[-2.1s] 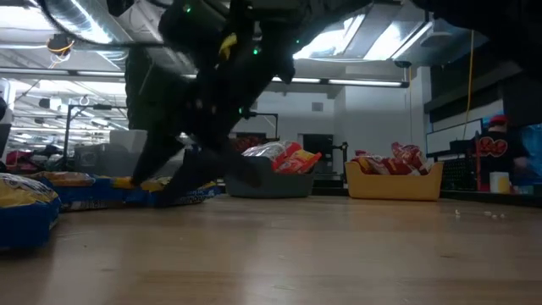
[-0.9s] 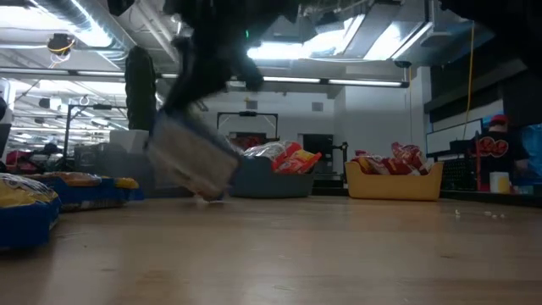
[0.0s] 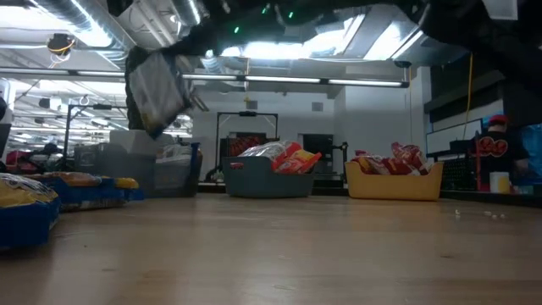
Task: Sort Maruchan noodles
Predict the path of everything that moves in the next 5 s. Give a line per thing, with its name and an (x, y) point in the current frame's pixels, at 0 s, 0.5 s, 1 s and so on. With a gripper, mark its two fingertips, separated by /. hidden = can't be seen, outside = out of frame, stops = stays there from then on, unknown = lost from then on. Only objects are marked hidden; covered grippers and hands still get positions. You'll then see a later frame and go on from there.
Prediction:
blue Maruchan noodle packet: (161, 93) (168, 125) (172, 142) (178, 149) (179, 151) (179, 159) (179, 160) (178, 161) (178, 163) stops
translucent gray plastic bin: (137, 170) (137, 170) (141, 170) (149, 170) (149, 170) (149, 170) (149, 170) (150, 170) (152, 171) stops
robot's left gripper: outside outside outside outside outside outside outside (158, 8)/(158, 8) stops
robot's right gripper: (168, 48)/(168, 48) (170, 85)/(170, 85) (171, 101)/(171, 101) (172, 113)/(172, 113) (176, 120)/(179, 120) (182, 129)/(186, 127) (175, 83)/(177, 84) (175, 144)/(175, 138) (189, 141)/(187, 134) (131, 112)/(125, 105) (63, 181)/(48, 161)

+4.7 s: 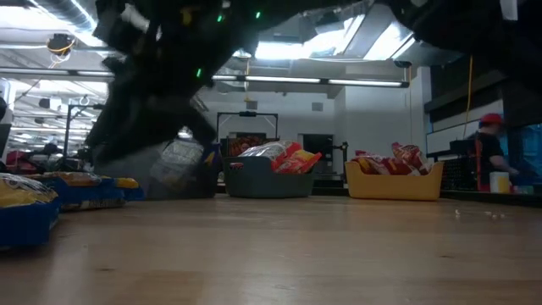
blue Maruchan noodle packet: (83, 191) (81, 191) (79, 174) (87, 138) (121, 91) (144, 100) (151, 139) (151, 157) (152, 164) stops
robot's right gripper: (104, 150)/(94, 137) (53, 204)/(39, 181) (77, 193)/(75, 189) (77, 81)/(77, 81) (118, 36)/(118, 36) (139, 54)/(139, 54) (151, 96)/(151, 96) (160, 122)/(160, 122) (161, 140)/(166, 134) (160, 109)/(164, 105) (87, 73)/(79, 65)

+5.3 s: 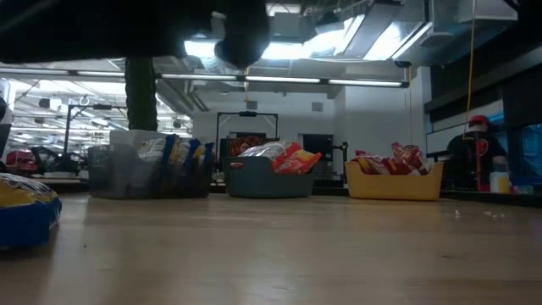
blue Maruchan noodle packet: (19, 212) (18, 212) (14, 213) (12, 212) (14, 210) (15, 208) (15, 208) (15, 209) (16, 201) (38, 167) (87, 120)
robot's right gripper: (13, 43)/outside (52, 216)/(57, 178) (54, 228)/(66, 187) (25, 200)/(29, 148) outside outside outside outside outside (111, 133)/(111, 133) (138, 56)/(138, 56)

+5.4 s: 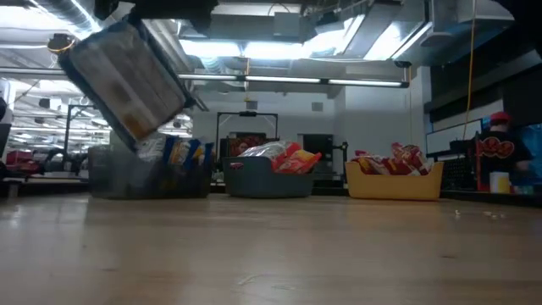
blue Maruchan noodle packet: (125, 82) (133, 166) (135, 167) (136, 172) (136, 173) (135, 172) (130, 168) (135, 181) (139, 191) stops
robot's right gripper: (138, 17)/(138, 17) (159, 27)/(159, 27) (176, 106)/(179, 107) (174, 133)/(182, 144) (163, 147)/(174, 159) (157, 156)/(164, 167) (159, 159)/(159, 160) (134, 62)/(134, 62) (193, 129)/(192, 132) (204, 200)/(198, 181) (195, 197)/(195, 190)

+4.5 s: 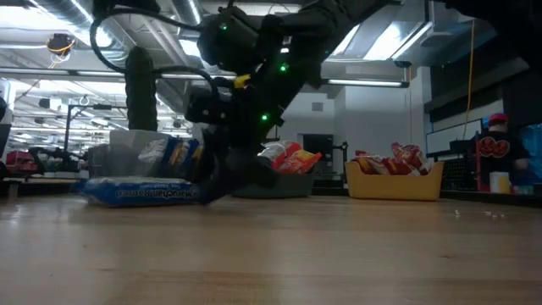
blue Maruchan noodle packet: (137, 191) (137, 190) (138, 189) (141, 123) (156, 110) (157, 122) (158, 135) (148, 149) (137, 162) stops
robot's left gripper: (160, 11)/(160, 11) (160, 12)/(160, 12) (160, 12)/(160, 12) (160, 12)/(160, 12) (159, 11)/(159, 11) (159, 12)/(159, 12) (158, 13)/(158, 13) (158, 13)/(158, 13) (158, 14)/(158, 14) outside outside
robot's right gripper: (204, 200)/(198, 181) (195, 197)/(195, 190) (192, 192)/(192, 192) (162, 81)/(162, 81) (174, 74)/(174, 74) (174, 77)/(174, 77) (174, 97)/(174, 97) (168, 91)/(168, 89) (171, 104)/(173, 99) (210, 16)/(211, 17) outside

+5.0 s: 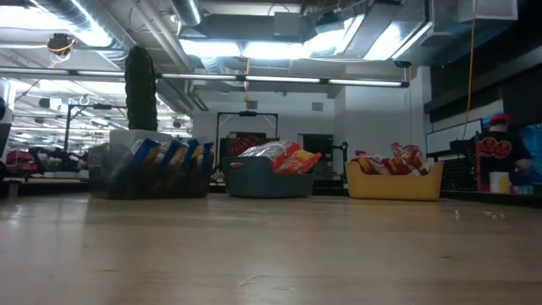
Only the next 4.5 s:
robot's left gripper: outside outside (125, 16)/(125, 16) (140, 68)/(140, 68) (147, 82)/(147, 82) stops
robot's right gripper: outside outside (414, 71)/(410, 78) (414, 78)/(410, 83) (414, 82)/(410, 85) stops

